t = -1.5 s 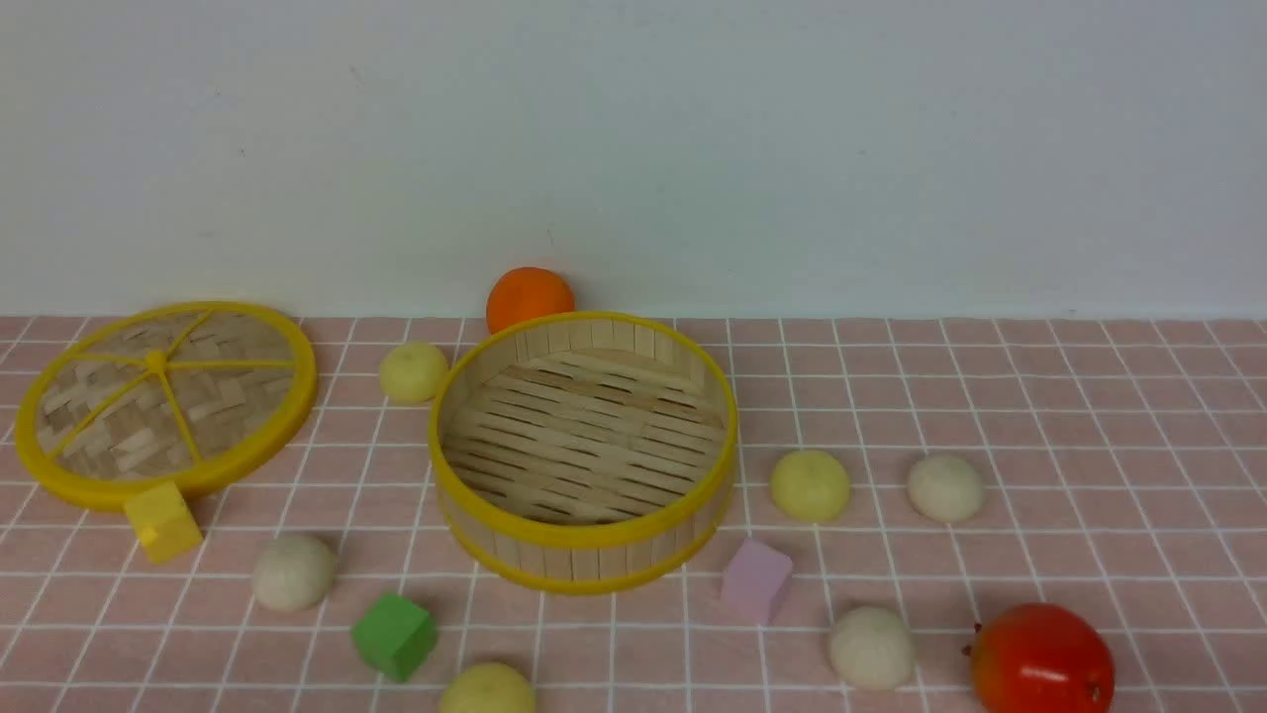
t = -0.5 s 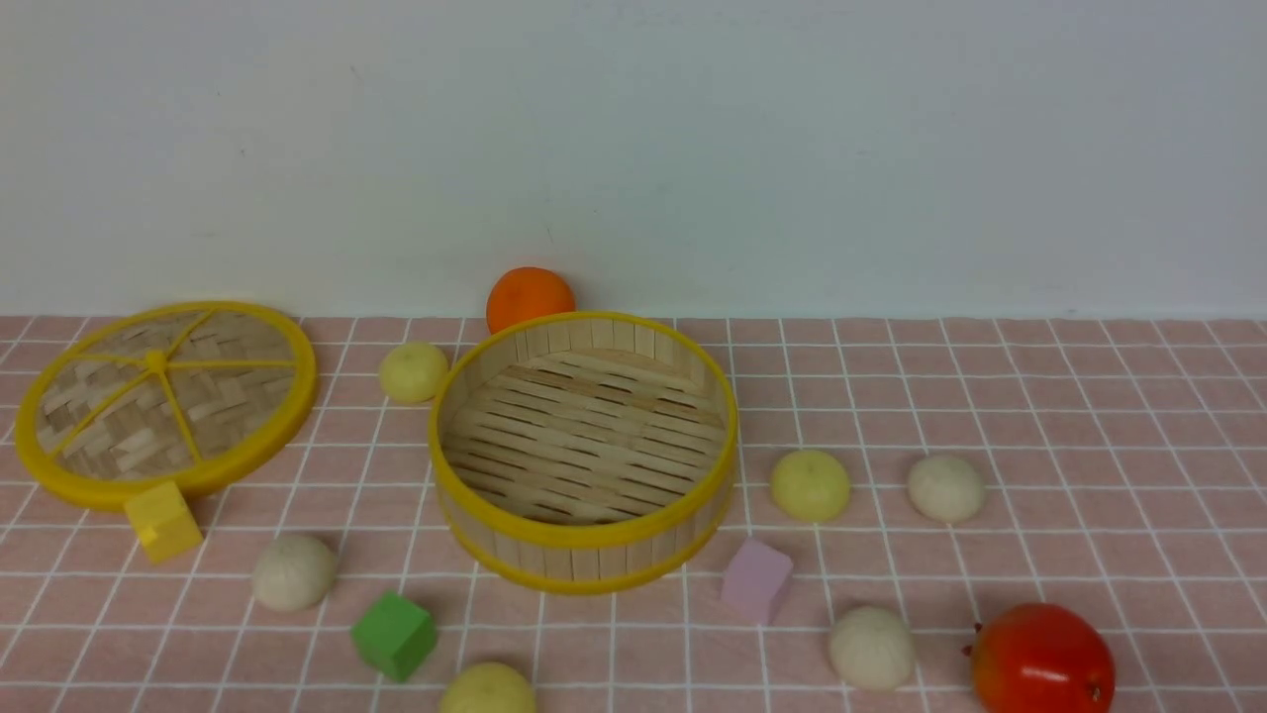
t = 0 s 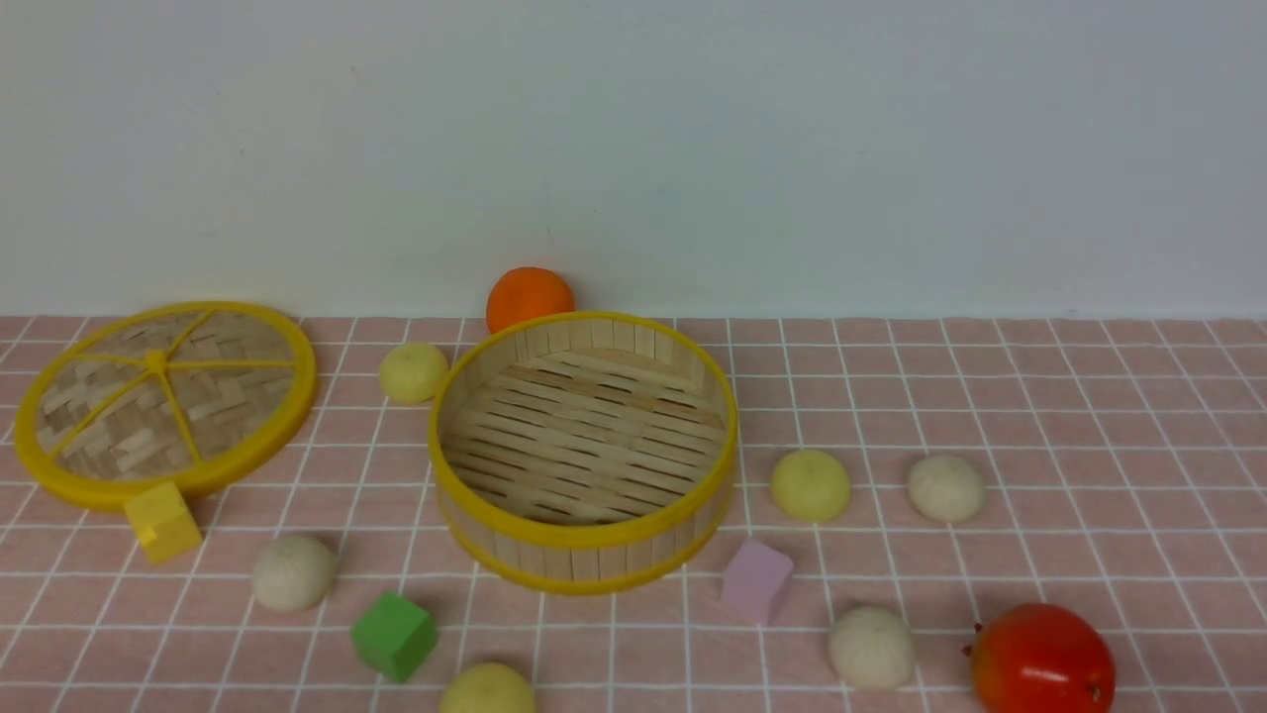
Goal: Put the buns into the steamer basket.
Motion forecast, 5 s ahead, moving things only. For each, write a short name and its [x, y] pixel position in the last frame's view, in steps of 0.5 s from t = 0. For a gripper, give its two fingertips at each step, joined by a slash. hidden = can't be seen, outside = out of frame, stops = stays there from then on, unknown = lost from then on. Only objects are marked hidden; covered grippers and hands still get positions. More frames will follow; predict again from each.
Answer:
white bun: [293, 572] [293, 572] [293, 572] [293, 572] [293, 572] [291, 576] [289, 551] [459, 394] [490, 395] [496, 424] [501, 446]
robot's left gripper: outside outside outside [142, 504]/[185, 484] [270, 515]/[310, 506] [291, 540]/[329, 533] [308, 536]/[309, 536] [473, 308]/[475, 307] [494, 402]/[520, 393] [385, 267]/[434, 259] [411, 347]/[442, 341]

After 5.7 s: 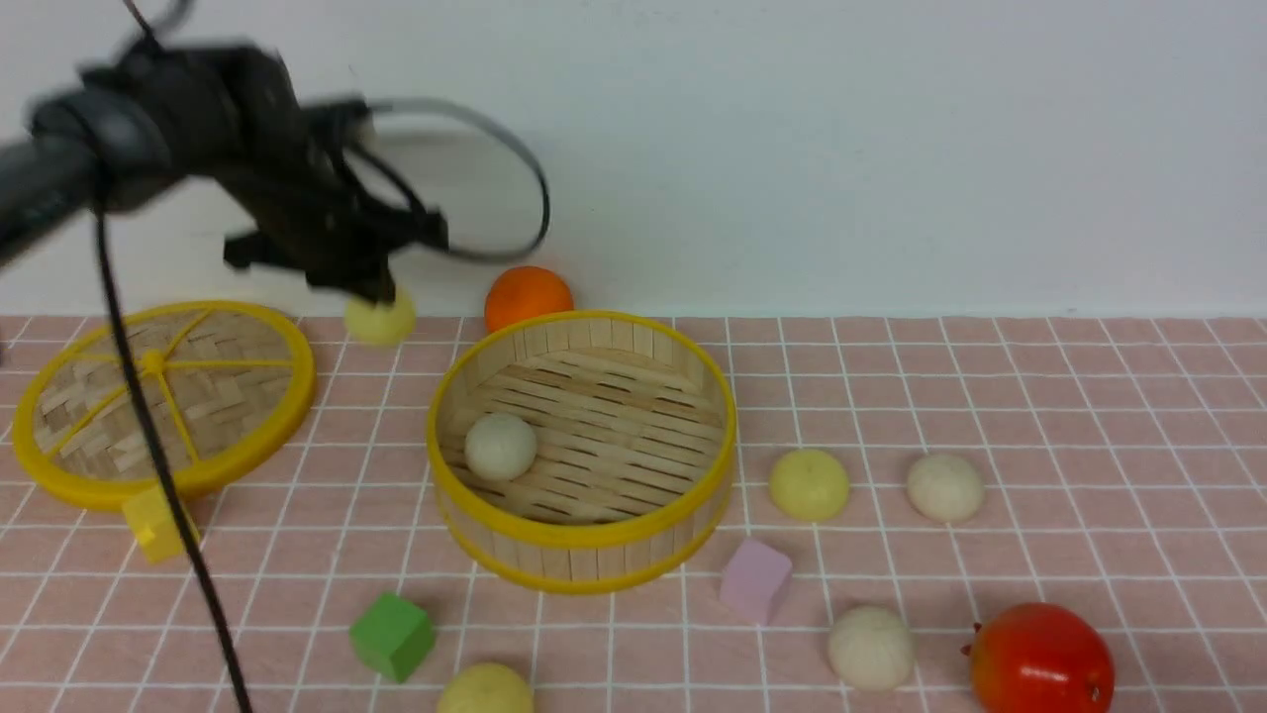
yellow bun: [378, 315] [530, 305] [569, 359] stops
yellow bun: [487, 701] [487, 701] [487, 701] [487, 701] [487, 701] [490, 700] [544, 554] [576, 485] [586, 491] stops
robot's left gripper: [404, 291]/[406, 291] [580, 279]/[581, 278] [548, 281]/[593, 270] [443, 466]/[499, 454] [471, 673]/[523, 676] [486, 674]/[531, 677] [533, 605]/[535, 605] [615, 448]/[617, 448] [572, 395]/[638, 396] [88, 120]/[167, 115] outside

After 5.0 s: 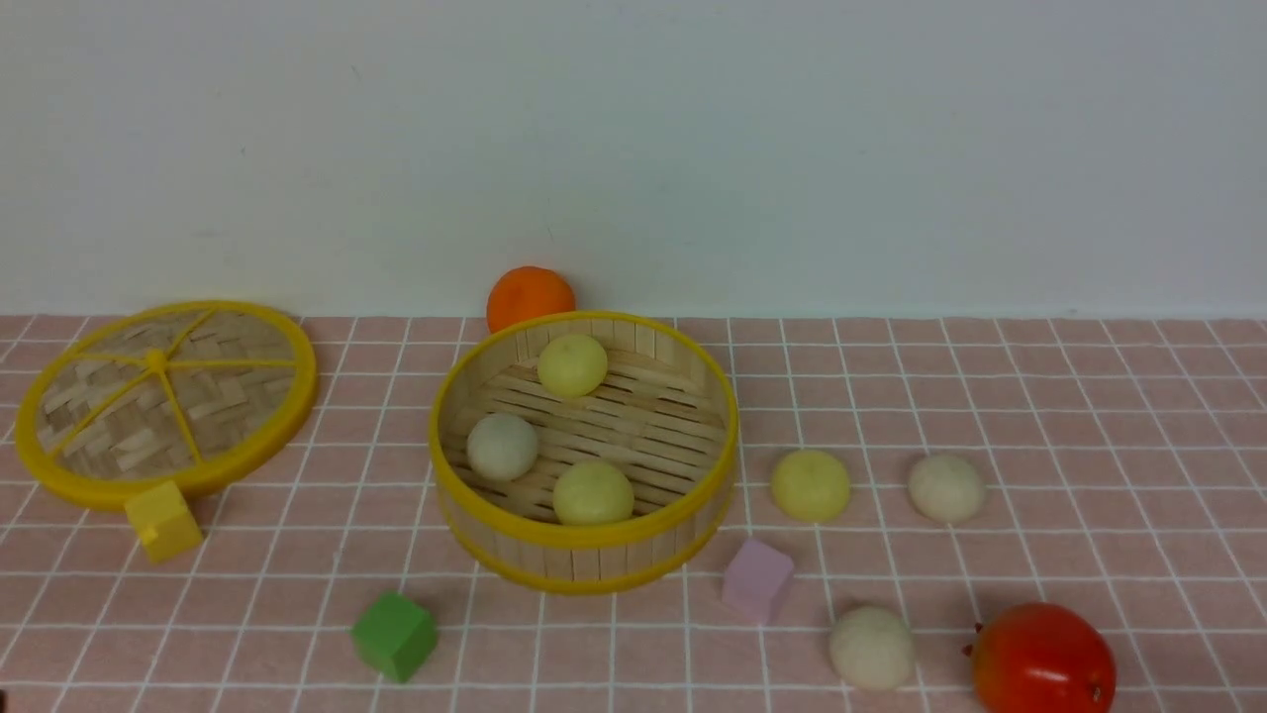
white bun: [871, 648] [871, 648] [871, 648] [871, 648] [871, 648] [871, 648] [871, 648] [871, 648] [871, 648] [871, 641] [816, 548]
robot's left gripper: outside [24, 654]/[27, 654] outside outside stops
robot's right gripper: outside outside outside outside outside outside outside [1133, 465]/[1175, 473] [868, 575]/[906, 569] [849, 643]/[886, 635] [852, 550]/[856, 549]

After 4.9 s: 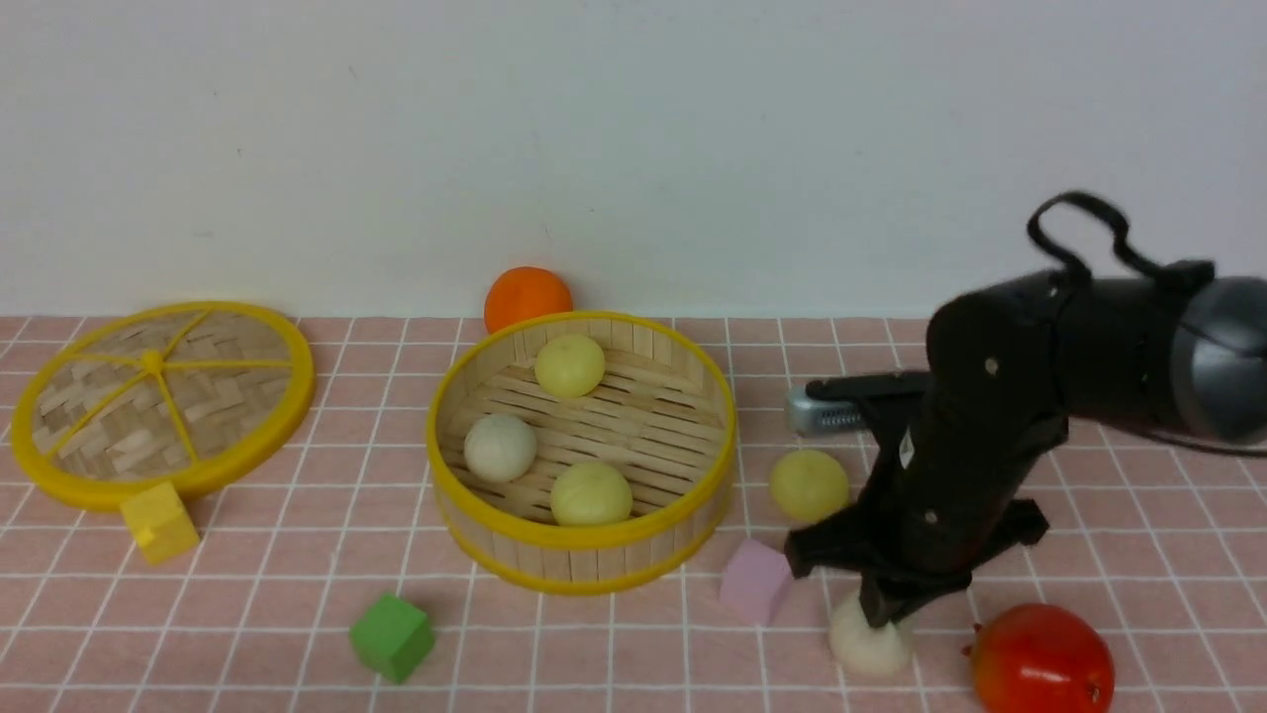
white bun: [871, 636] [687, 362] [661, 447] stops
yellow bun: [810, 485] [810, 485] [810, 485] [810, 485] [758, 415] [694, 326] [575, 375] [585, 412] [588, 422] stops
robot's right gripper: [866, 623]/[870, 622] [677, 351]/[681, 350] [656, 438]/[676, 435] [793, 441]/[830, 434] [788, 497]/[818, 492] [762, 345]/[765, 345] [579, 393]/[583, 393] [584, 396]/[619, 392] [873, 388]/[918, 389] [934, 462]/[974, 464] [924, 467]/[958, 470]

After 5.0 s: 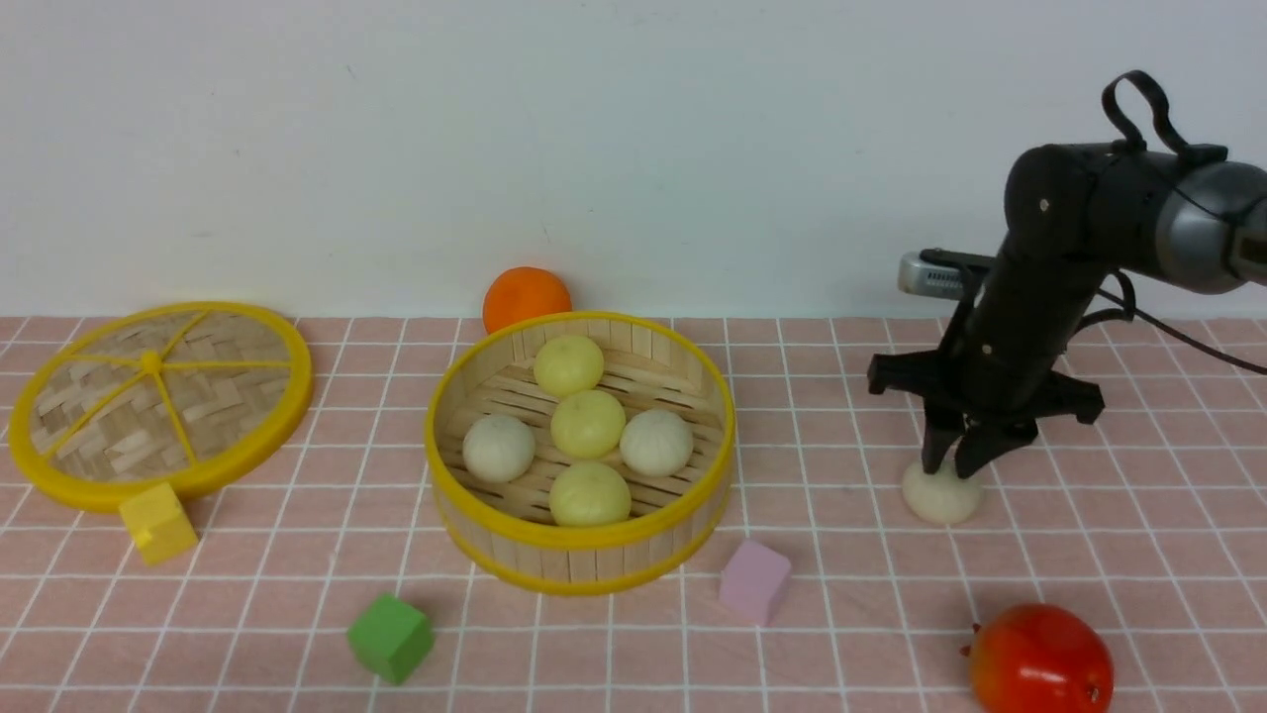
white bun: [942, 487] [906, 453] [743, 312] [643, 359] [643, 376] stops
robot's right gripper: [923, 468]/[956, 471] [936, 477]/[939, 478] [716, 258]/[719, 259] [648, 351]/[651, 351] [675, 278]/[719, 274] [928, 193]/[928, 193] [1242, 422]/[1242, 422] outside outside stops

